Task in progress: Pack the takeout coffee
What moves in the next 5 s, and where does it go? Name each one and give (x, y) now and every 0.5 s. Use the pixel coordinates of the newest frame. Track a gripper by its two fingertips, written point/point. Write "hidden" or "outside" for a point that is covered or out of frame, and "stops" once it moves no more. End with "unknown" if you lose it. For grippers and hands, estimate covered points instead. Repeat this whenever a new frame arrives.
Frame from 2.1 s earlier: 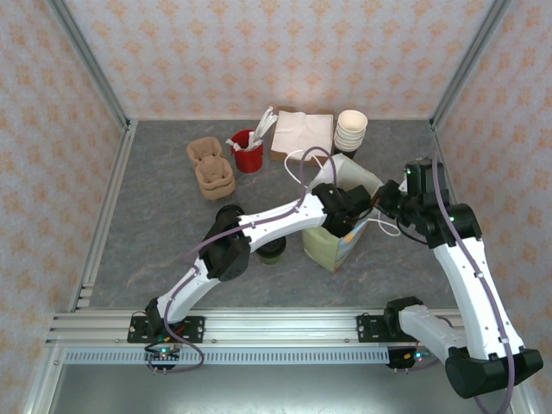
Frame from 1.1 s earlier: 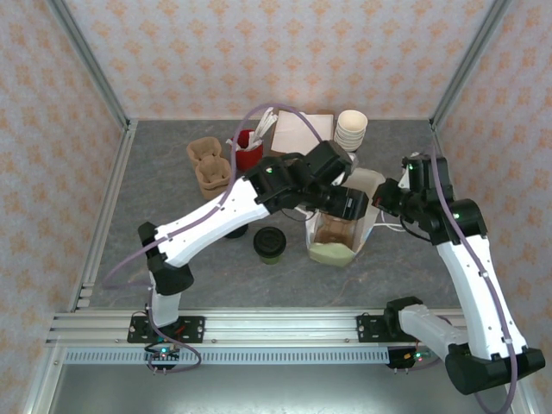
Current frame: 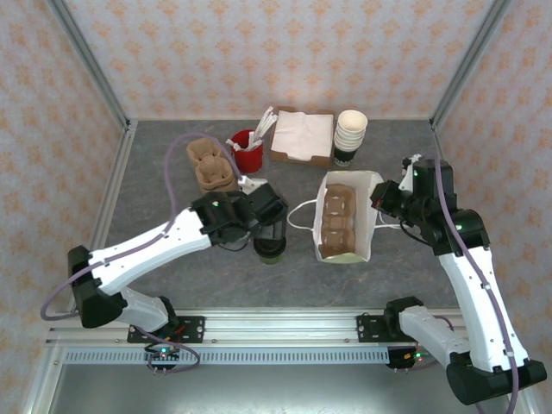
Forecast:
green paper bag: (345, 216) (344, 214) (343, 212) (343, 212) (343, 212) (343, 212) (343, 212) (343, 213) (340, 212) (334, 211) (326, 210)
green coffee cup with black lid: (270, 245) (270, 245) (270, 245) (270, 245) (270, 245) (272, 245) (273, 245) (272, 241) (262, 216) (275, 200) (304, 194)
robot's left gripper: (243, 219)/(277, 221) (250, 236)/(284, 240) (256, 241)/(285, 244) (256, 240)/(285, 244) (257, 239)/(285, 241) (257, 239)/(284, 241) (258, 238)/(285, 241) (260, 236)/(282, 239) (249, 209)/(273, 210) (226, 168)/(254, 167) (261, 164)/(289, 166)
robot's right gripper: (375, 192)/(375, 192) (377, 195)/(377, 195) (379, 197)/(379, 197) (379, 196)/(379, 196) (379, 197)/(379, 197) (379, 197)/(379, 197) (379, 197)/(379, 197) (378, 196)/(378, 196) (377, 195)/(377, 195) (374, 193)/(374, 193) (361, 188)/(361, 188)

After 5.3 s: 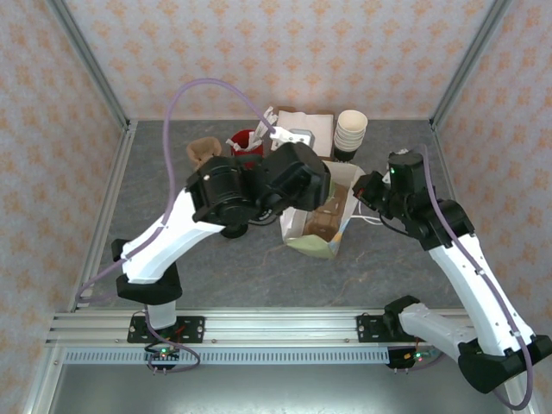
green paper bag: (321, 210) (319, 213) (317, 217) (316, 221) (313, 223) (314, 222) (314, 220) (314, 219) (313, 216) (311, 214) (308, 214)
brown pulp cup carrier: (324, 218) (320, 221) (315, 225) (310, 228) (311, 230) (311, 229) (310, 227) (310, 225) (310, 225) hidden hidden
robot's left gripper: (293, 176)/(320, 180) (306, 198)/(330, 205) (301, 204)/(324, 210) (306, 200)/(329, 205) (303, 204)/(325, 209) (303, 209)/(325, 214) (300, 203)/(321, 207) stops
robot's right gripper: (357, 184)/(357, 184) (358, 184)/(358, 184) (352, 190)/(352, 190) (347, 197)/(347, 197) (346, 199)/(346, 199) (345, 200)/(345, 200) (344, 199)/(344, 199) (343, 199)/(343, 199) (343, 198)/(343, 198) stops

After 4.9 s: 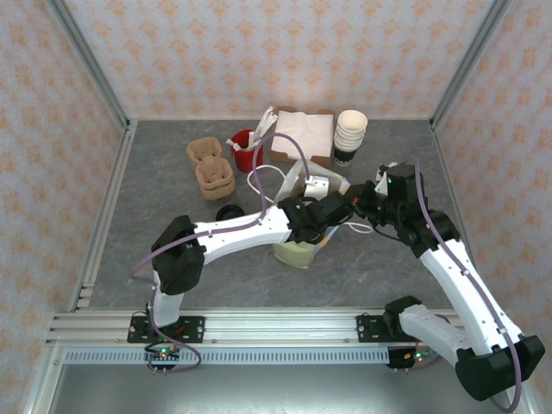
robot's left gripper: (300, 204)/(320, 207) (300, 205)/(319, 209) (300, 206)/(319, 209) (299, 205)/(321, 209) (292, 206)/(323, 211) (291, 198)/(325, 202) (291, 192)/(326, 195) (301, 197)/(336, 197) (308, 193)/(340, 193) (298, 158)/(329, 159) (207, 150)/(238, 137)

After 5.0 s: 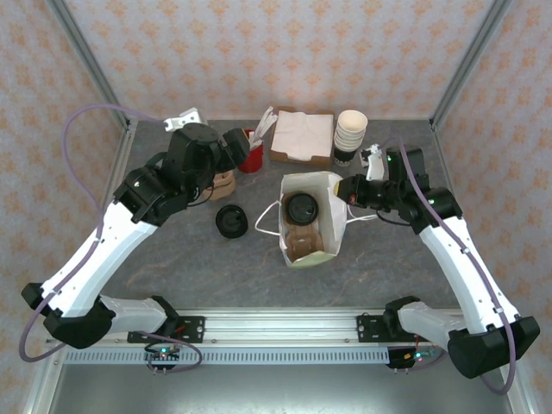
green paper bag: (311, 218) (302, 216) (303, 215) (301, 216) (301, 216) (299, 216) (295, 217) (290, 221) (286, 216) (283, 211) (283, 208)
brown pulp cup carrier: (303, 229) (298, 228) (300, 229) (300, 229) (300, 229) (298, 230) (294, 230) (288, 233) (285, 228) (283, 223) (284, 220)
green coffee cup with black lid: (302, 210) (298, 210) (301, 212) (303, 213) (303, 213) (300, 213) (293, 214) (285, 217) (284, 212) (281, 207) (284, 204)
white wrapped straw: (251, 142) (251, 142) (251, 142) (251, 142) (251, 142) (251, 142) (251, 142) (251, 142) (252, 140) (250, 135) (229, 123)
robot's left gripper: (207, 150)/(238, 137) (213, 154)/(243, 141) (216, 135)/(241, 125) (229, 129)/(253, 126) (235, 132)/(257, 130) (239, 136)/(257, 134) (242, 135)/(256, 134) (244, 133)/(253, 132) (248, 129)/(252, 128) (245, 123)/(247, 122) (207, 101)/(211, 100)
robot's right gripper: (336, 189)/(336, 189) (330, 187)/(330, 187) (328, 185)/(332, 187) (328, 179)/(339, 184) (328, 179)/(340, 183) (327, 179)/(336, 183) (321, 179)/(323, 180) (312, 179)/(313, 179) (312, 174)/(312, 174) (309, 170)/(309, 170) (310, 167)/(311, 167)

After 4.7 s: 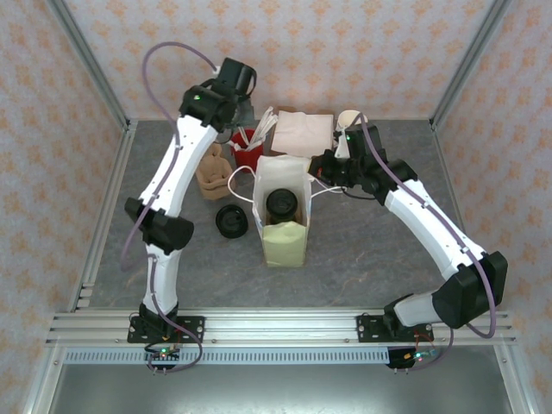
white wrapped straw: (242, 131) (221, 117) (248, 145) (270, 172) hidden hidden hidden hidden hidden hidden hidden
robot's left gripper: (234, 114)/(237, 113) (202, 103)/(206, 102) (210, 123)/(215, 123) (259, 157)/(263, 159) (265, 183)/(270, 186) (256, 178)/(270, 182) (237, 159)/(259, 159) (238, 168)/(262, 169) (242, 178)/(265, 180) (245, 181)/(269, 183) (248, 185)/(272, 187)
robot's right gripper: (309, 169)/(309, 169) (309, 166)/(312, 168) (306, 153)/(319, 160) (329, 133)/(343, 140) (320, 117)/(335, 123) (311, 113)/(324, 117) (302, 118)/(314, 121) (299, 121)/(311, 123) (295, 129)/(311, 131) (294, 140)/(313, 141) (294, 142)/(317, 143)

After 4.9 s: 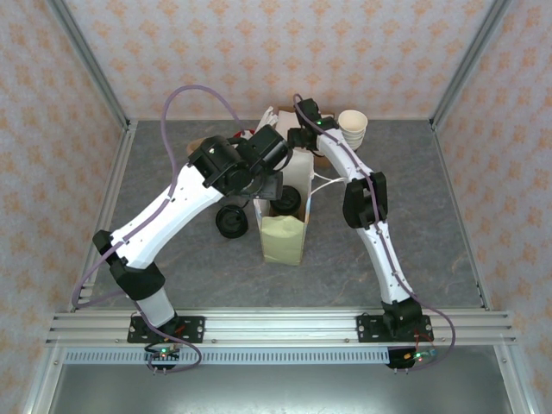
white paper napkin: (303, 135) (303, 135) (303, 135) (303, 134) (303, 119) (306, 86) (312, 85) (306, 118) (291, 156) (289, 166) (287, 176)
robot's left gripper: (248, 185)/(272, 186) (246, 186)/(270, 187) (243, 185)/(267, 186) (247, 185)/(270, 186) (249, 187)/(271, 188) (250, 183)/(272, 183) (239, 176)/(262, 172) (231, 182)/(254, 178) stops
robot's right gripper: (294, 142)/(317, 143) (294, 144)/(315, 145) (297, 142)/(313, 143) (299, 141)/(307, 142) (301, 131)/(301, 131) (305, 86)/(305, 86) (330, 68)/(330, 68) (329, 134)/(329, 134) (308, 148)/(308, 148) (293, 162)/(293, 162) (297, 172)/(297, 172)

